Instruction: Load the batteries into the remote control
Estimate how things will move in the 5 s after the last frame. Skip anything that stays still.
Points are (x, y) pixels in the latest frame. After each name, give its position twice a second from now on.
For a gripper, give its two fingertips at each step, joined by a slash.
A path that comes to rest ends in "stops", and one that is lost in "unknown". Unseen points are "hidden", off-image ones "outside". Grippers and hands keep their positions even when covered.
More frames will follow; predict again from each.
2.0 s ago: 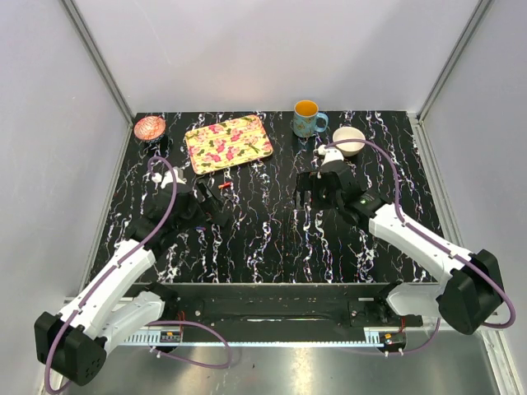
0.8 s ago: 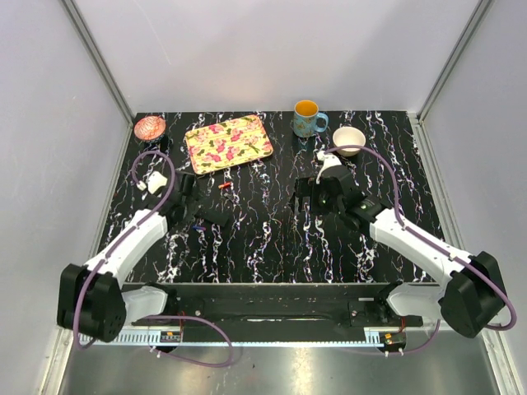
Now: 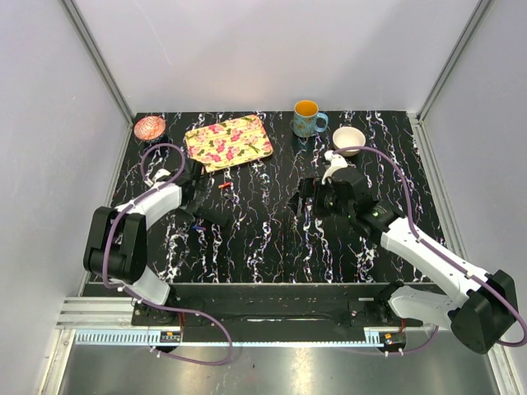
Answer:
black remote control: (212, 216) (212, 216) (212, 216) (212, 216) (220, 210) (250, 196) (259, 188) (267, 180) (271, 175) (273, 179) (277, 184)
black battery cover: (222, 221) (222, 221) (222, 221) (221, 221) (226, 219) (255, 209) (263, 202) (271, 196) (275, 191) (277, 198) (282, 202)
robot's left gripper: (191, 215)/(201, 198) (193, 214)/(203, 199) (193, 213)/(203, 200) (194, 211)/(201, 204) (203, 202)/(211, 195) (244, 186)/(251, 181) (263, 177)/(269, 173) (269, 169)/(275, 167) (270, 161)/(270, 160) stops
robot's right gripper: (288, 204)/(313, 202) (288, 207)/(312, 205) (289, 207)/(313, 205) (291, 210)/(315, 208) (293, 210)/(318, 209) (283, 206)/(303, 204) (273, 208)/(292, 205) (272, 205)/(291, 200) (278, 197)/(290, 197) (272, 196)/(278, 196) (273, 201)/(276, 200)

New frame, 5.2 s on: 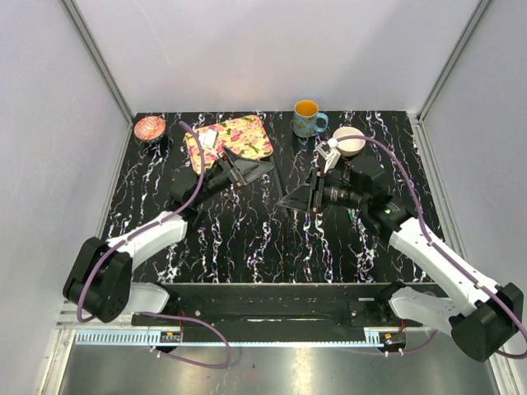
black remote control: (280, 186) (294, 186) (295, 187) (297, 189) (281, 188) (256, 185) (251, 187) stops
black battery cover: (285, 204) (300, 203) (301, 205) (302, 206) (288, 205) (266, 203) (263, 204) stops
robot's left gripper: (270, 166)/(273, 164) (271, 179)/(287, 175) (288, 179)/(299, 177) (298, 180)/(303, 179) (294, 176)/(297, 175) (259, 172)/(260, 171) (254, 170)/(255, 171) stops
robot's right gripper: (280, 202)/(285, 201) (296, 206)/(306, 203) (296, 207)/(306, 204) (297, 207)/(307, 204) (293, 208)/(313, 203) (282, 199)/(303, 197) (264, 199)/(282, 201) (257, 195)/(269, 198) (261, 195)/(268, 198) stops

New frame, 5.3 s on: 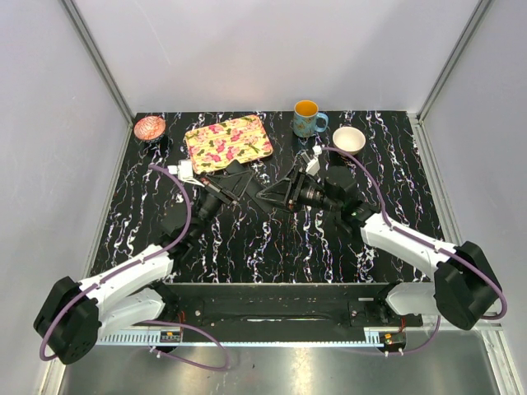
black remote control: (249, 187) (249, 187) (255, 190) (263, 193) (264, 194) (264, 193) (265, 193) (265, 193) (246, 203) (233, 216) (232, 220)
black battery cover: (262, 203) (262, 203) (266, 206) (271, 210) (273, 211) (273, 211) (276, 213) (284, 217) (296, 201) (307, 183) (308, 182)
robot's left gripper: (251, 170)/(252, 170) (250, 170)/(251, 170) (252, 175)/(254, 175) (263, 182)/(264, 181) (269, 180)/(269, 179) (269, 180)/(270, 179) (269, 180)/(270, 179) (267, 180)/(268, 179) (244, 179)/(246, 178) (237, 202)/(238, 202) (236, 205)/(237, 205)
robot's right gripper: (257, 194)/(262, 200) (258, 196)/(261, 200) (261, 192)/(275, 200) (276, 217)/(298, 210) (270, 220)/(294, 210) (274, 219)/(289, 212) (275, 219)/(286, 214) (281, 222)/(291, 217) (310, 215)/(322, 213) (306, 188)/(316, 188) (305, 186)/(315, 186)

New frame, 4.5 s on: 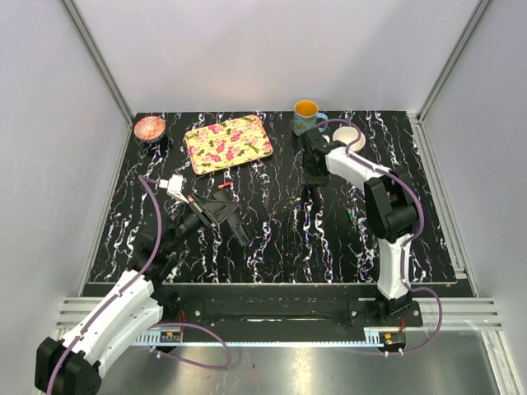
black remote control: (233, 217) (232, 221) (232, 221) (224, 223) (218, 224) stops
small dark battery: hidden (229, 197) (229, 197) (229, 197) (229, 197) (229, 197) (229, 197) (229, 197) (229, 197) (234, 199) (239, 201)
robot's left gripper: (236, 202)/(238, 202) (236, 205)/(237, 205) (236, 206)/(237, 206) (229, 208)/(230, 208) (220, 207)/(221, 207) stops
robot's right gripper: (307, 185)/(317, 186) (305, 187)/(315, 186) (303, 189)/(320, 189) (248, 199)/(262, 194) (235, 196)/(249, 190) (224, 200)/(235, 192) (227, 197)/(234, 192) (225, 198)/(235, 191) (224, 198)/(234, 191) (226, 197)/(230, 194) (228, 195)/(228, 195)

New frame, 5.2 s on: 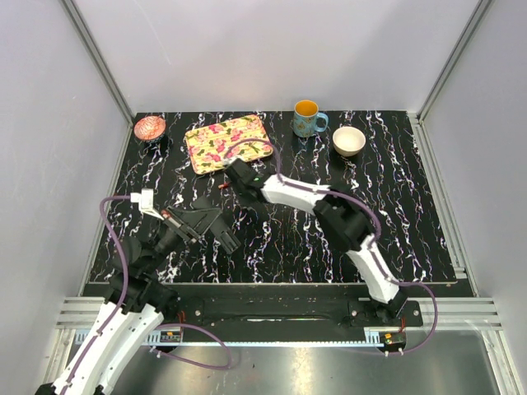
black remote control: (217, 225) (233, 217) (249, 210) (258, 207) (261, 205) stops
small dark battery: (242, 202) (263, 205) (275, 208) (273, 212) (271, 214) (271, 216) (271, 217) (269, 218) hidden hidden (270, 217)
robot's left gripper: (220, 207)/(220, 207) (237, 196)/(238, 195) (257, 195)/(258, 194) (263, 192)/(264, 191) (268, 189)/(268, 188) stops
robot's right gripper: (247, 201)/(247, 201) (290, 193)/(290, 193) (276, 202)/(276, 202) (270, 203)/(270, 203) (268, 206)/(268, 206) (268, 207)/(268, 207) (271, 214)/(271, 214) (268, 215)/(268, 215) (264, 218)/(270, 215) (259, 221)/(272, 216) (259, 219)/(274, 213)

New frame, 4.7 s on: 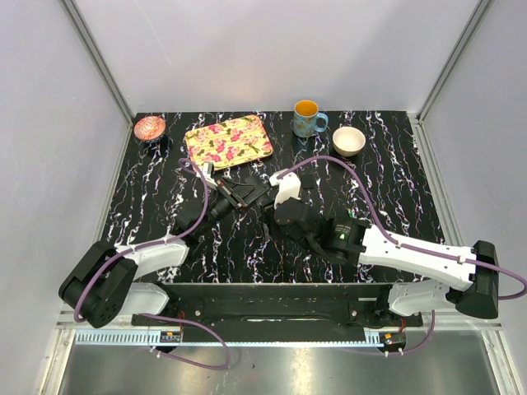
black remote control: (262, 202) (263, 201) (264, 200) (265, 200) (266, 199) (267, 191) stops
small dark battery: hidden (270, 217) (271, 216) (272, 215) (274, 214) (275, 207) stops
robot's left gripper: (268, 187)/(268, 186) (268, 185)/(268, 184) (268, 185)/(268, 184) (270, 183)/(270, 182) (271, 185)/(271, 184) (272, 175)/(272, 174) stops
robot's right gripper: (259, 221)/(273, 215) (261, 216)/(276, 210) (268, 209)/(290, 202) (282, 197)/(305, 200) (273, 204)/(291, 214) (277, 202)/(292, 213) (272, 201)/(287, 214) (271, 203)/(287, 216) (271, 201)/(286, 214) (271, 194)/(283, 207) (271, 197)/(280, 206)

